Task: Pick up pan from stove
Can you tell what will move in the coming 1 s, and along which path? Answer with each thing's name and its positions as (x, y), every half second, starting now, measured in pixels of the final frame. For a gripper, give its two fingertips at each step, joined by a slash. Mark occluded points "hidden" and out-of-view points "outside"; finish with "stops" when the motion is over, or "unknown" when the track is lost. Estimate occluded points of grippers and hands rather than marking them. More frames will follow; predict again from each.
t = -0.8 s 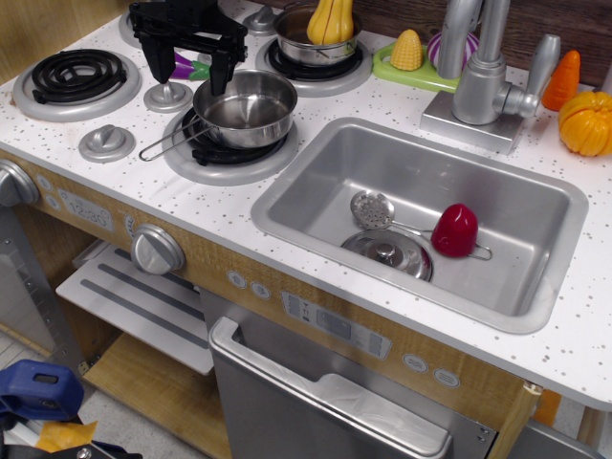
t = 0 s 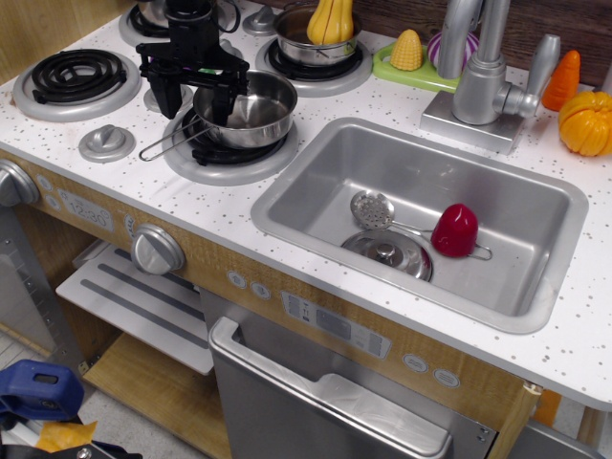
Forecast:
small steel pan with wire handle: (243, 110) (234, 93) (218, 66)
black robot gripper: (171, 118)/(221, 125) (174, 97)/(202, 101) (162, 62)/(180, 64)

